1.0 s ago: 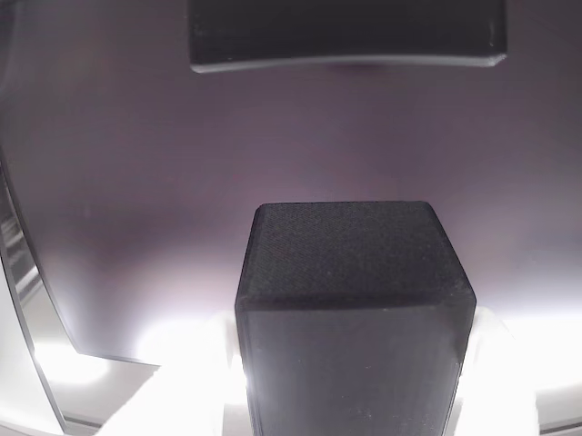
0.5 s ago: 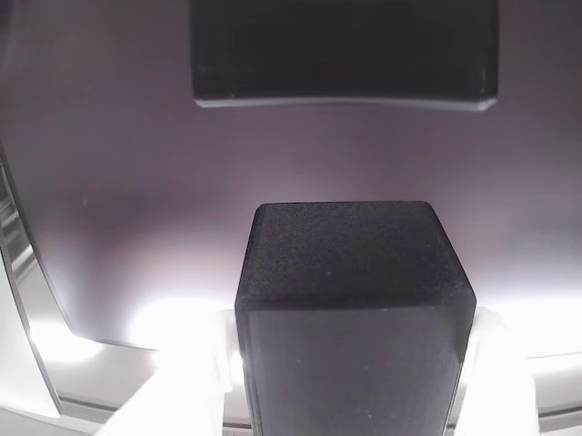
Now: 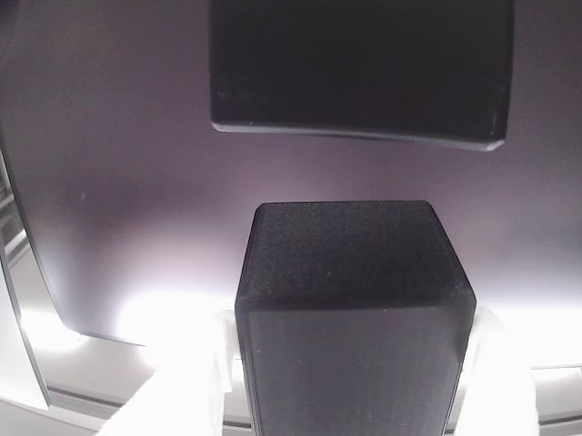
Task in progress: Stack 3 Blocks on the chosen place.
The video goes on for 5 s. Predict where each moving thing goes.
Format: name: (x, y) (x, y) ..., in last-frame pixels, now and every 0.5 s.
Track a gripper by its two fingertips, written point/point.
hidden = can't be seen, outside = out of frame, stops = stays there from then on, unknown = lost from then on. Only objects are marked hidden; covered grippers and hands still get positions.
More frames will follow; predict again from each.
black cube block: (352, 327) (352, 327) (352, 327) (352, 327) (352, 327) (353, 327) (357, 312) (360, 223) (308, 131) (288, 97) (279, 84)
white robot gripper: (231, 312)/(479, 308) (231, 312)/(479, 308) (231, 311)/(479, 308) (231, 311)/(479, 308) (231, 311)/(479, 308) (232, 311)/(480, 308) (234, 311)/(483, 307) (234, 311)/(486, 308) (235, 311)/(477, 307) (236, 311)/(408, 307) (236, 311)/(288, 312)

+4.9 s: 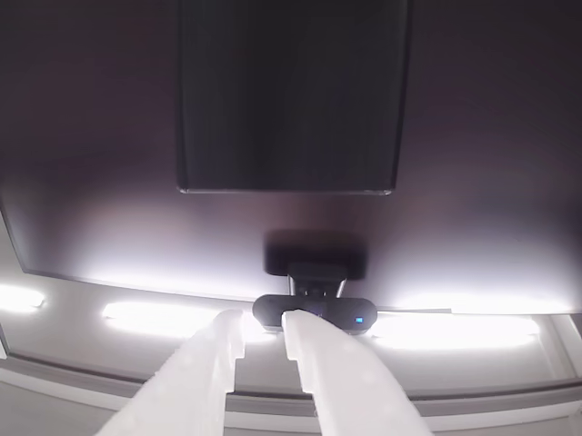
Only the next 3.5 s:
black cube block: (291, 80) (223, 104) (165, 155) (269, 245) (420, 254) (452, 250) (465, 248) (465, 248)

